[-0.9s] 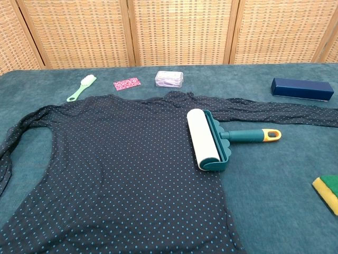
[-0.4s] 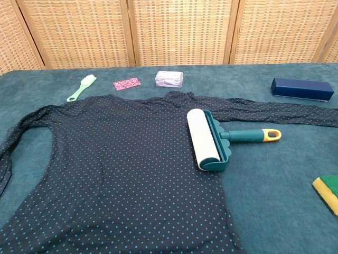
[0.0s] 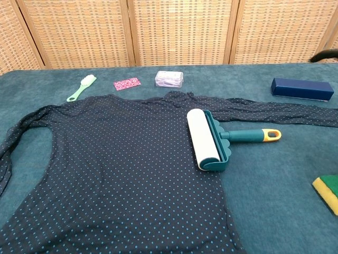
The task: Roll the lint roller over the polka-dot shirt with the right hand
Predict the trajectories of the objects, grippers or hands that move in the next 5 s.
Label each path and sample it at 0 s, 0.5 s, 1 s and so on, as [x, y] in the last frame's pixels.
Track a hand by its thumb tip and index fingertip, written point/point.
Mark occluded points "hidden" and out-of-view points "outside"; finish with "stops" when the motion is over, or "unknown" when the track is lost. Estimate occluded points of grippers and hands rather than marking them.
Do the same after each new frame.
teal lint roller with white roll: [221, 139] [221, 139] [221, 139] [221, 139] [220, 138] [218, 132] [214, 115] [211, 115] [201, 125] [167, 151] [157, 158]
right five-fingered robot hand: [337, 103]/[311, 60] [264, 132]/[240, 102] [248, 139]/[231, 117] [245, 146]/[230, 126] [238, 146]/[226, 130] [234, 134]/[225, 122] [231, 111]/[220, 102] [227, 107]/[215, 99] [215, 120]/[203, 109] [180, 142]/[167, 133] [169, 148]/[156, 138]

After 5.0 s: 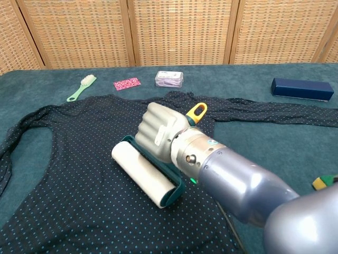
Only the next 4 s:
teal lint roller with white roll: [157, 158] [196, 131] [206, 124] [176, 146] [171, 151] [202, 132] [228, 119] [227, 125] [227, 125]
right five-fingered robot hand: [169, 148]/[156, 138] [208, 119]/[196, 111] [217, 110]/[206, 103] [185, 128]/[174, 123] [180, 133]/[169, 128] [212, 116]/[202, 111] [240, 103]/[230, 97] [255, 108]/[214, 68] [307, 111]/[266, 55]

